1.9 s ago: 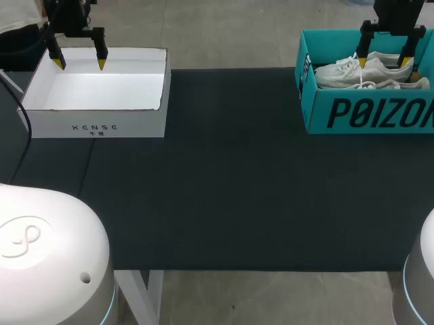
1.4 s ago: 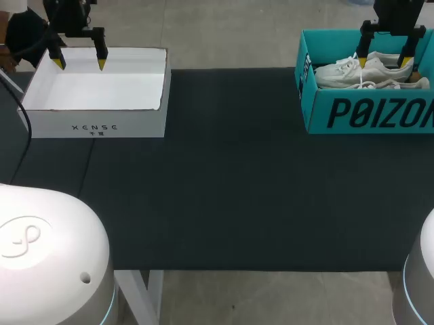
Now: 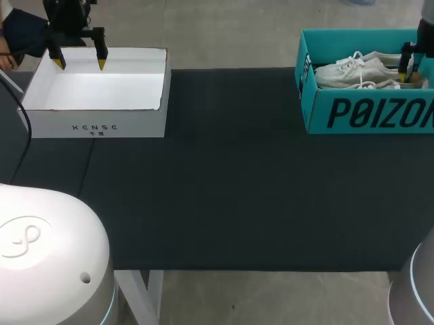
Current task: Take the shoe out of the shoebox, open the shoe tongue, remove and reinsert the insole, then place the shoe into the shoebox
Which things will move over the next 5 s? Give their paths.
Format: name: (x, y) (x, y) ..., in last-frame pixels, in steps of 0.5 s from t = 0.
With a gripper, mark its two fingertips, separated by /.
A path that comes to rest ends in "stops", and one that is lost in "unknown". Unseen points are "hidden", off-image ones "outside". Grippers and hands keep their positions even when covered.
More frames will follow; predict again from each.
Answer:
white sneaker: (375, 97) (375, 97) (376, 92) (377, 75) (373, 55) (346, 53) (293, 85) (255, 129) (243, 153) (240, 162) (240, 163)
right gripper: (402, 83)/(433, 83) (406, 90)/(433, 90) (414, 93)/(432, 93) (423, 81)/(430, 81) (424, 58)/(432, 59) (404, 53)/(412, 55) (352, 80)/(362, 82) (310, 123)/(320, 124) (295, 148)/(304, 149) (290, 155)/(299, 156) (277, 148)/(306, 146)

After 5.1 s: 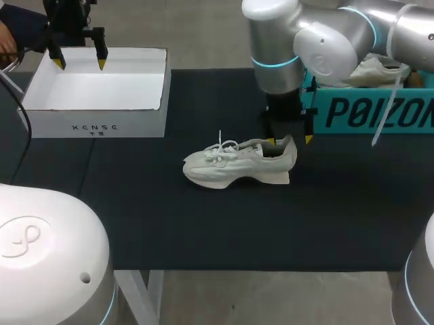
right gripper: (274, 146)/(307, 144) (285, 131)/(322, 122) (295, 134)/(327, 123) (313, 141)/(327, 117) (319, 144)/(329, 118) (305, 158)/(310, 127) (299, 164)/(299, 135) (296, 167)/(296, 139) (290, 170)/(291, 141) (284, 171)/(286, 143) (279, 172)/(282, 146)

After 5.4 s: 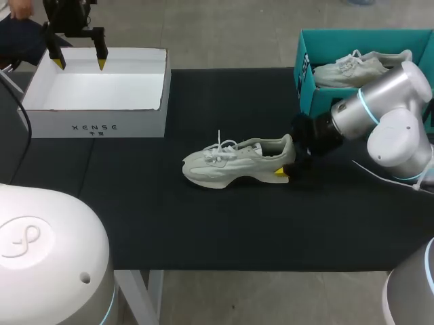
left gripper: (63, 69)/(102, 70) (75, 73)/(115, 73) (88, 76)/(129, 76) (107, 84)/(149, 83) (152, 107)/(193, 110) (191, 123)/(230, 127) (215, 130)/(253, 136) (225, 132)/(262, 139) (230, 137)/(267, 146) (230, 144)/(266, 154) (221, 145)/(258, 153)

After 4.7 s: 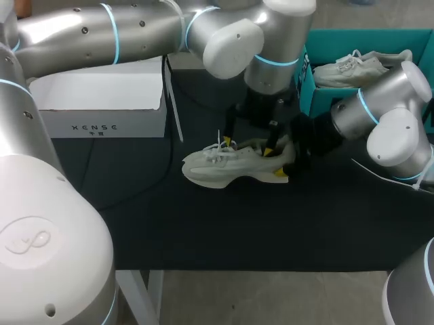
left gripper: (228, 146)/(264, 156) (218, 143)/(254, 150) (223, 145)/(245, 147) (230, 142)/(239, 142) (217, 142)/(221, 141) (202, 153)/(206, 151) (194, 168)/(198, 166) (190, 158)/(210, 155) (191, 147)/(223, 151) (197, 126)/(220, 140) (223, 110)/(230, 127)

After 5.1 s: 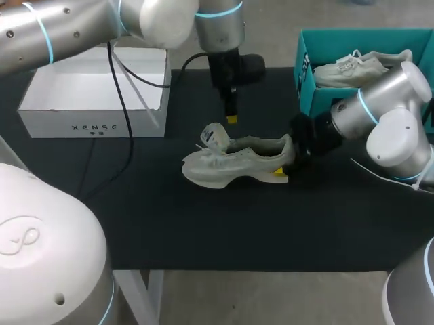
left gripper: (229, 107)/(233, 124) (238, 115)/(241, 130) (248, 123)/(249, 136) (254, 132)/(255, 144) (258, 142)/(259, 152) (258, 143)/(260, 152) (258, 148)/(258, 157) (254, 157)/(254, 165) (250, 161)/(251, 168) (246, 165)/(247, 172) (245, 167)/(245, 173)

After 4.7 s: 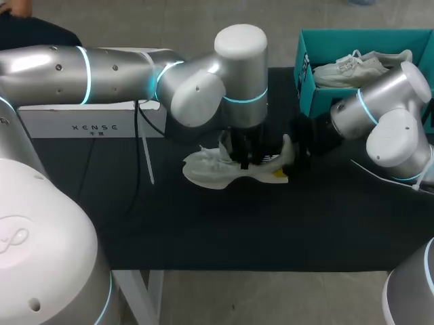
left gripper: (245, 167)/(245, 173) (244, 166)/(245, 172) (244, 166)/(245, 171) (245, 165)/(245, 170) (243, 163)/(244, 167) (240, 155)/(241, 160) (239, 150)/(240, 154) (258, 160)/(260, 165) (256, 160)/(257, 165) (246, 160)/(247, 166) (244, 164)/(245, 170)

